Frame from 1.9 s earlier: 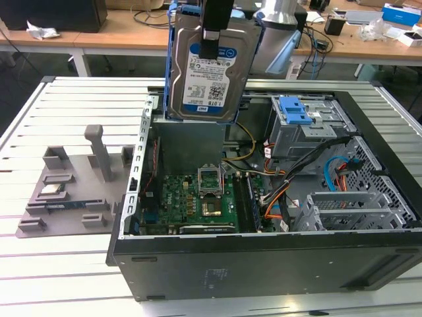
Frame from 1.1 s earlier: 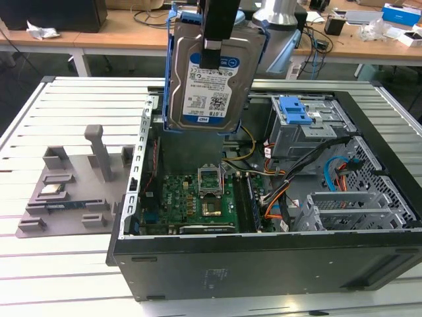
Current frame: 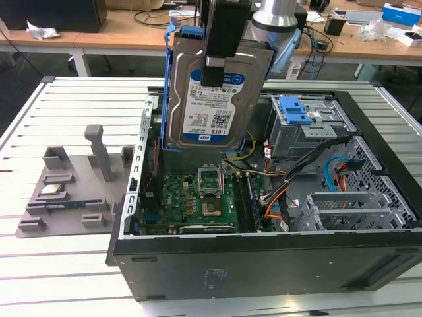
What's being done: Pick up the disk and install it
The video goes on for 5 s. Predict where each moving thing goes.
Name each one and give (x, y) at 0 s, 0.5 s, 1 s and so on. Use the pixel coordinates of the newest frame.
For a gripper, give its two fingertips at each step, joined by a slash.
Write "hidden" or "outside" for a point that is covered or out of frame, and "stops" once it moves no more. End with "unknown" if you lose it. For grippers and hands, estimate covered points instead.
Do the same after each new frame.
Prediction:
hard drive in blue caddy: (215, 94) (218, 113) (229, 124) (251, 124) (274, 124) (296, 124) (316, 123) (336, 123) (355, 122) (375, 123) (390, 124)
black robot gripper: (212, 86)/(212, 75) (215, 107)/(214, 95) (227, 120)/(226, 107) (252, 120)/(250, 107) (278, 120)/(275, 107) (304, 120)/(300, 108) (328, 120)/(323, 108) (350, 120)/(344, 108) (371, 120)/(365, 108) (393, 121)/(386, 108) (409, 122)/(402, 110)

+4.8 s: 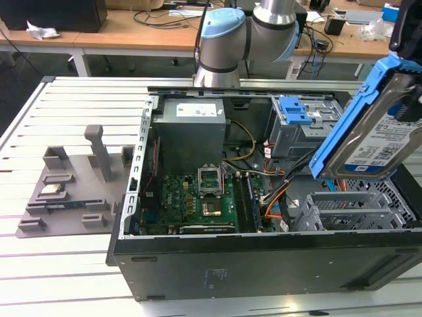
hard drive in blue caddy: (387, 123) (394, 126) (399, 129) (398, 134) (397, 138) (396, 142) (396, 144) (395, 146) (390, 152) (384, 159) (378, 167)
black robot gripper: (406, 121)/(399, 108) (414, 124)/(406, 112) (418, 128)/(410, 116) (416, 133)/(409, 121) (415, 138)/(408, 125) (414, 142)/(407, 130) (413, 144)/(406, 132) (412, 146)/(405, 134) (407, 153)/(400, 140) (401, 160)/(394, 148) (395, 168)/(389, 156)

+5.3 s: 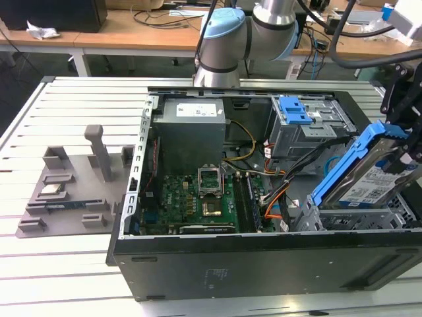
hard drive in blue caddy: (375, 171) (371, 177) (367, 182) (363, 186) (358, 192) (344, 209) (338, 216) stops
black robot gripper: (391, 172)/(385, 160) (387, 178)/(381, 166) (382, 184)/(377, 172) (378, 188)/(373, 176) (376, 190)/(370, 177) (377, 191)/(368, 171) (375, 186)/(368, 174) (374, 182)/(370, 176) (375, 182)/(372, 176) (373, 171)/(370, 165) (368, 165)/(366, 160)

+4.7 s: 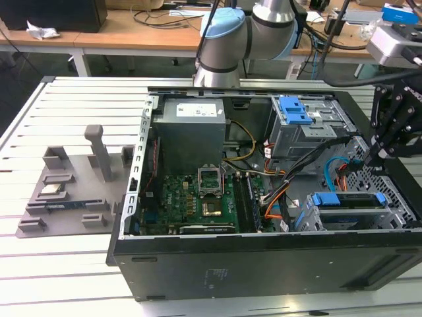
red and orange power cable: (344, 174) (344, 174) (344, 174) (344, 174) (344, 174) (344, 174) (344, 174) (344, 174) (346, 177) (349, 180) (351, 182)
black robot gripper: (372, 166)/(369, 161) (366, 165)/(363, 159) (363, 165)/(359, 158) (363, 168)/(358, 158) (363, 171)/(356, 157) (361, 174)/(354, 160) (361, 174)/(354, 161) (359, 172)/(355, 165) (363, 181)/(360, 175) (366, 188)/(363, 183) (368, 193)/(365, 188)

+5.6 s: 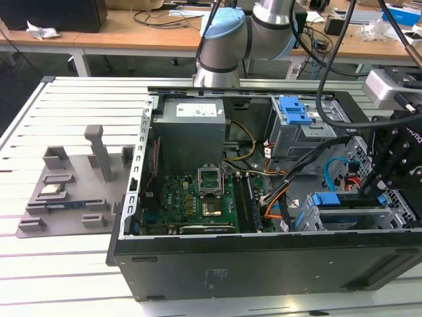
black robot gripper: (369, 197)/(365, 192) (368, 197)/(365, 192) (367, 197)/(364, 192) (367, 199)/(363, 193) (366, 200)/(362, 193) (368, 201)/(362, 191) (373, 191)/(368, 181) (379, 178)/(375, 169) (375, 174)/(371, 166) (368, 173)/(364, 164) (362, 172)/(357, 162)

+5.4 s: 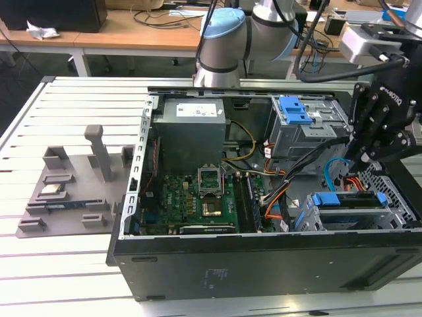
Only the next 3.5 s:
blue SATA cable: (334, 168) (334, 167) (334, 167) (334, 169) (335, 172) (336, 174) stops
black robot gripper: (356, 172)/(351, 160) (352, 172)/(348, 163) (351, 171)/(348, 165) (352, 174)/(349, 168) (353, 182)/(350, 176) (351, 192)/(348, 186) (350, 196)/(347, 190) (350, 197)/(347, 192)

